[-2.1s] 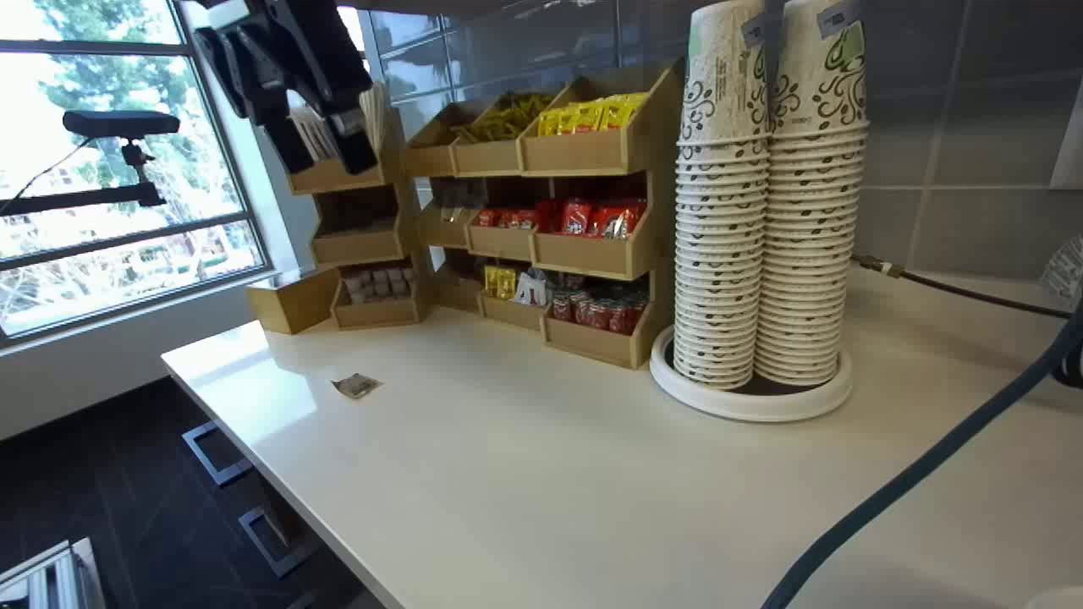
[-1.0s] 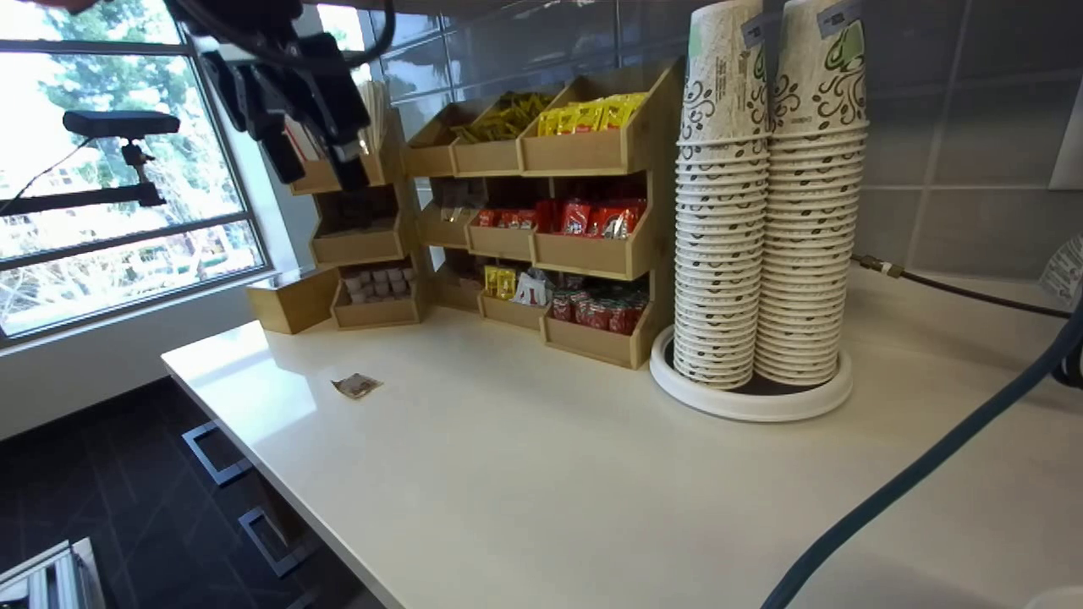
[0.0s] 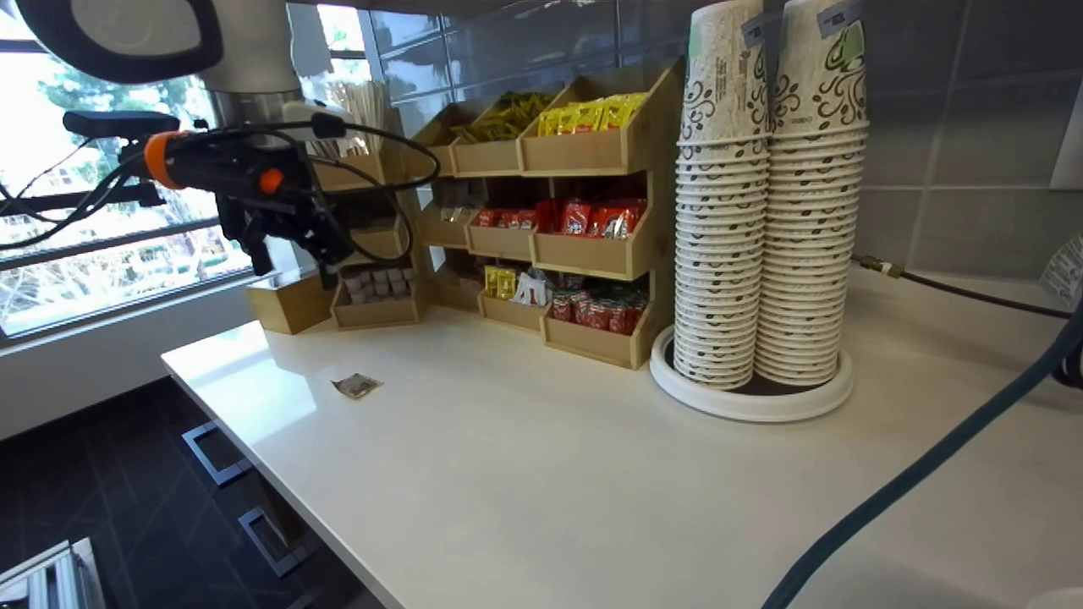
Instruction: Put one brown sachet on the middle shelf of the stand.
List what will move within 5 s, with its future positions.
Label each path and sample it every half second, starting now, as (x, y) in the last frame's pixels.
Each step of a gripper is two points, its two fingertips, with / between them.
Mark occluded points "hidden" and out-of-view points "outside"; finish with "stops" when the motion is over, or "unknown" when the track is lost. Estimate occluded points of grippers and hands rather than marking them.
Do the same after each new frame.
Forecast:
brown sachet: (355, 386) (355, 386) (355, 386) (355, 386) (355, 386) (355, 386) (355, 386) (355, 386) (357, 379) (359, 369) (362, 360)
gripper: (331, 289)/(269, 276) (327, 317)/(268, 300) (336, 355)/(285, 333) (350, 376)/(302, 355) (353, 374)/(298, 363) (362, 364)/(303, 363) (349, 375)/(318, 375) (348, 379)/(319, 379) (340, 383)/(330, 383) (336, 383)/(335, 383) (350, 353)/(350, 353)

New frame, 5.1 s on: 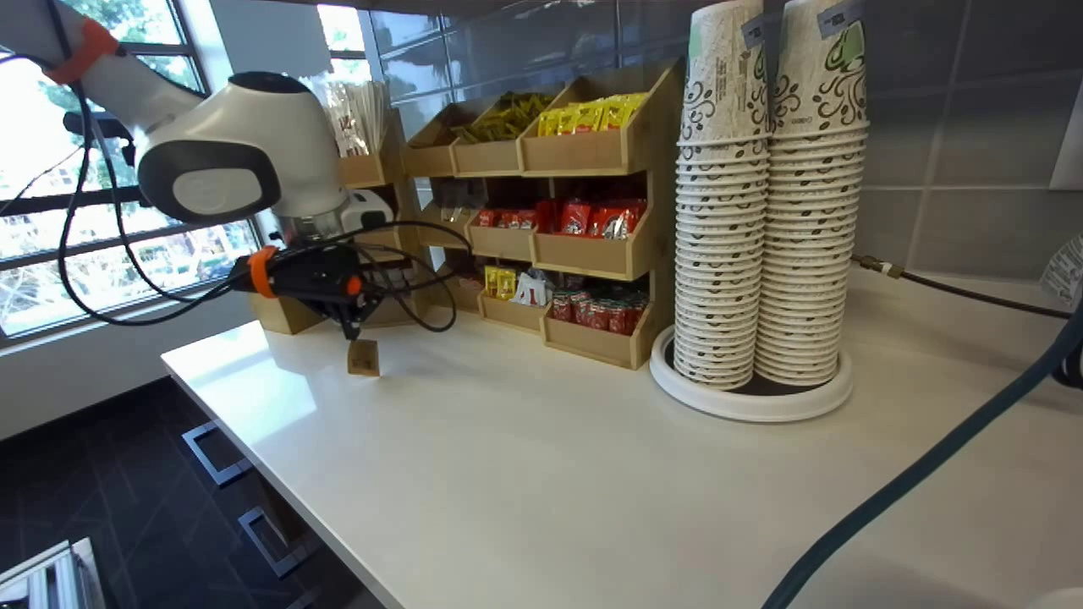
brown sachet: (362, 357) (365, 299) (364, 274) (360, 247) (357, 220) (357, 206) (359, 200) (354, 208) hidden hidden hidden
gripper: (354, 338)/(353, 338) (363, 279)/(363, 279) (357, 260)/(357, 260) (359, 246)/(358, 246) (351, 205)/(351, 205) (347, 186)/(346, 186) (352, 180)/(351, 180) (346, 190)/(346, 190) (352, 192)/(351, 191) (356, 196)/(356, 196) (359, 199)/(359, 198)

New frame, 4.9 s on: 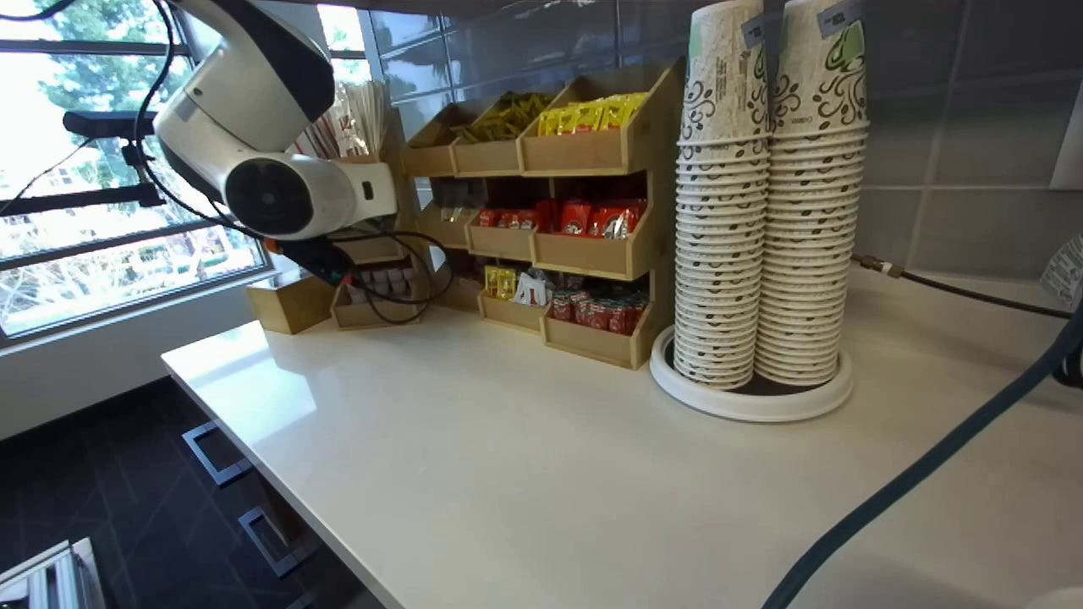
gripper: (358, 199)/(358, 199) (361, 194)/(360, 194) (362, 196)/(361, 196) (363, 200)/(363, 200) (366, 206)/(365, 205) (366, 209)/(365, 209) (366, 219)/(364, 218) (377, 224)/(357, 212) (388, 235)/(344, 210) (367, 234)/(316, 208) (367, 214)/(311, 191)

